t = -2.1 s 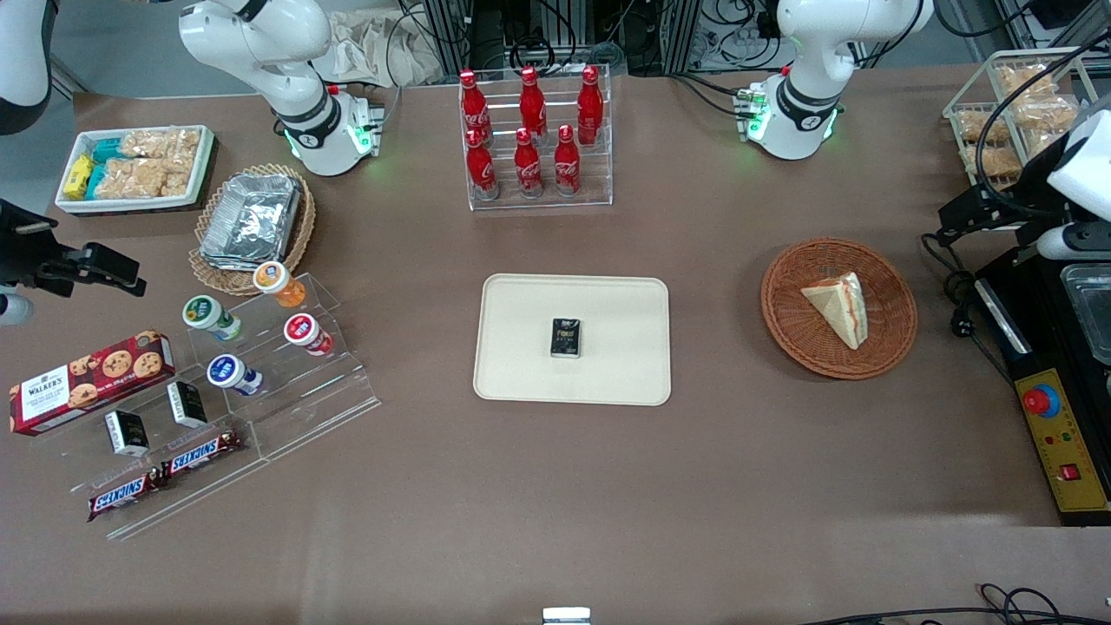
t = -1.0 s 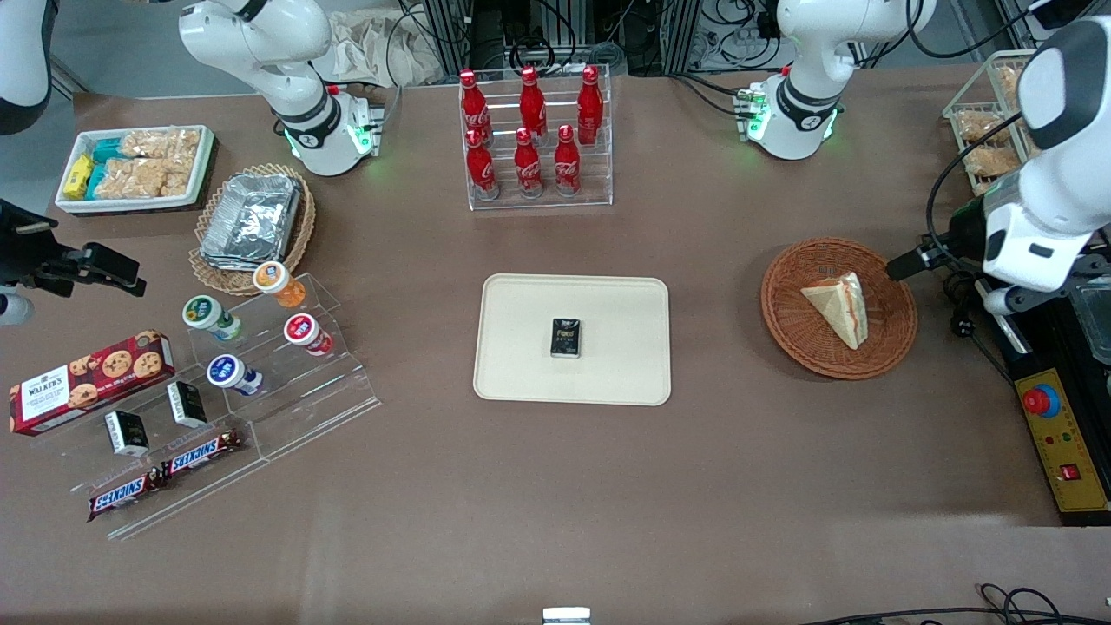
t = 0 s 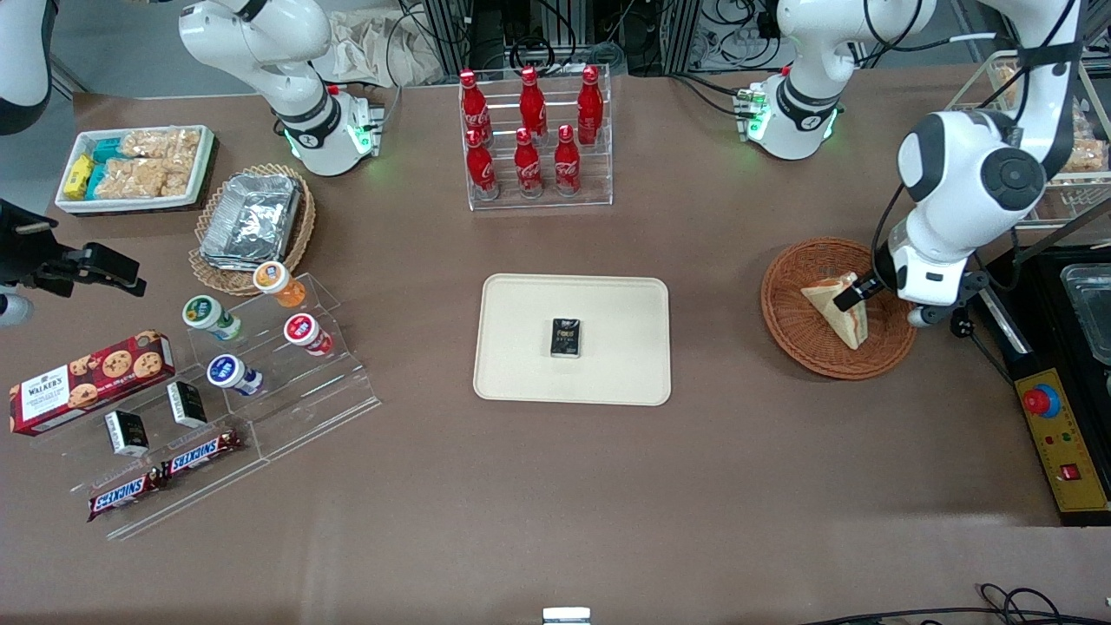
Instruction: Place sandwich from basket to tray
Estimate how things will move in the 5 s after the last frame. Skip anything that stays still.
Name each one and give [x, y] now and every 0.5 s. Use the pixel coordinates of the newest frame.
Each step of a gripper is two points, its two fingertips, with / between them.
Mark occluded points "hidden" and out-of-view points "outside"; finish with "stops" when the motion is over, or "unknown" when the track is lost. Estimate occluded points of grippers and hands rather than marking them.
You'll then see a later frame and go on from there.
wrapped triangular sandwich: [840, 307] [840, 307] [840, 307] [840, 307] [840, 307] [840, 307] [840, 307] [840, 307] [843, 312] [856, 310] [877, 298]
gripper: [841, 307]/[878, 281] [823, 310]/[858, 286] [818, 315]/[852, 292] [817, 315]/[851, 292] [821, 319]/[855, 295] [827, 313]/[862, 288] [829, 306]/[866, 281] [826, 309]/[861, 285] [829, 308]/[844, 297] [855, 306]/[867, 298] [886, 284]/[901, 279]

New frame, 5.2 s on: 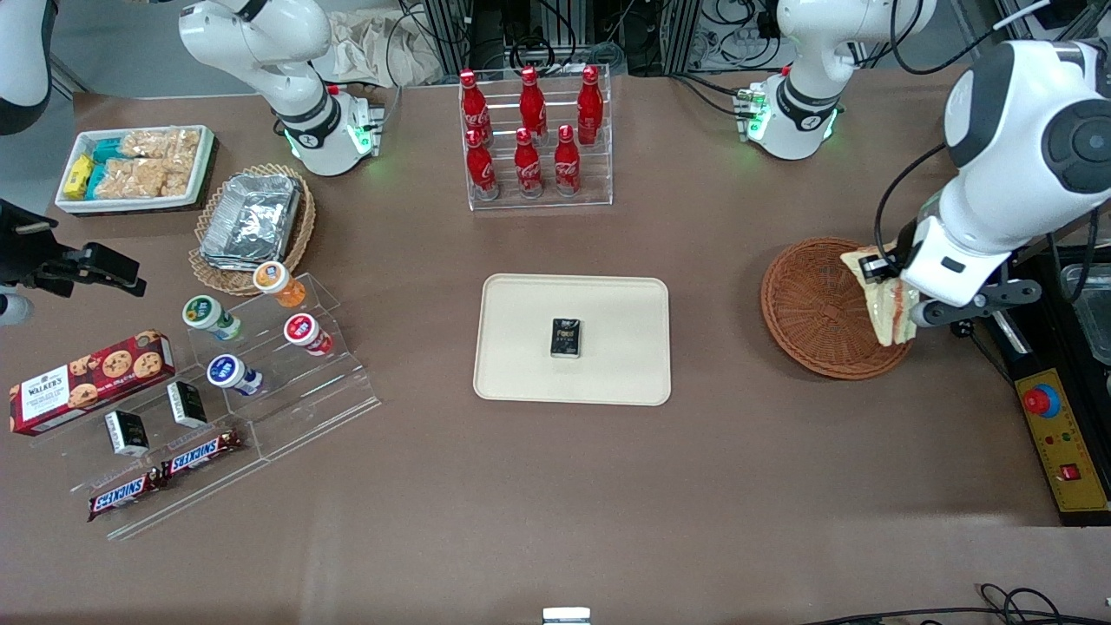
wrapped triangular sandwich: [884, 293] [796, 313] [726, 331] [666, 348] [652, 353] [642, 354] stops
gripper: [875, 279]/[892, 275] [789, 288]/[805, 287] [709, 318]/[723, 318] [659, 327]/[672, 328] [651, 339]/[664, 339] [640, 341]/[653, 341] [637, 344]/[650, 345] [619, 346]/[662, 348] [626, 352]/[675, 351] [676, 363]/[732, 350] [761, 359]/[816, 333]

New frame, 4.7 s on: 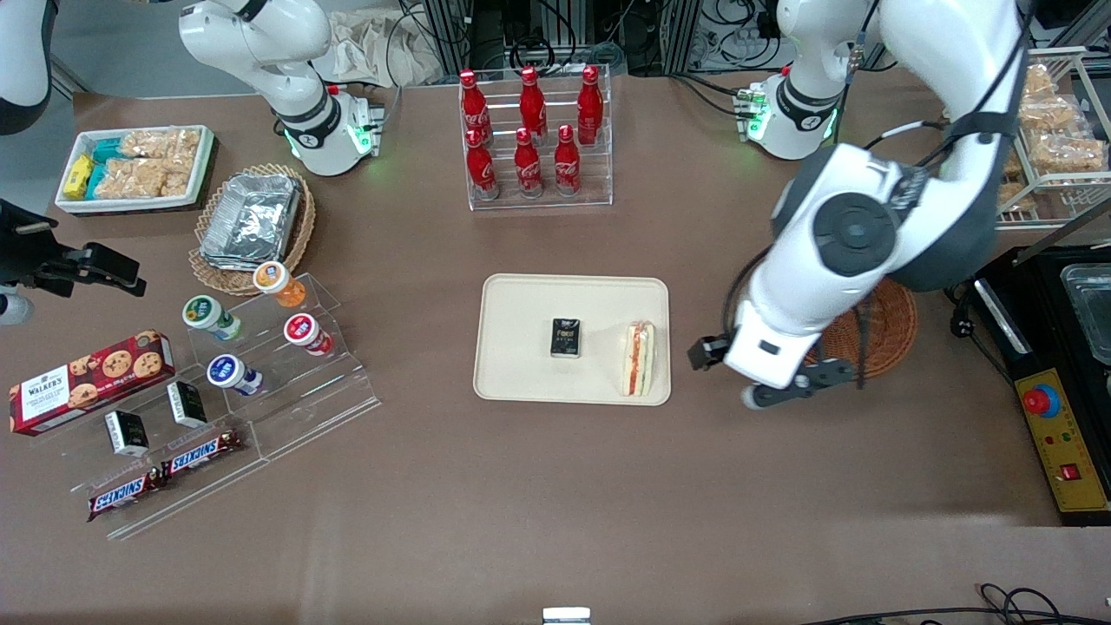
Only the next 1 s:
gripper: [704, 367]/[760, 349] [808, 347]/[863, 318] [935, 292]/[1002, 273]

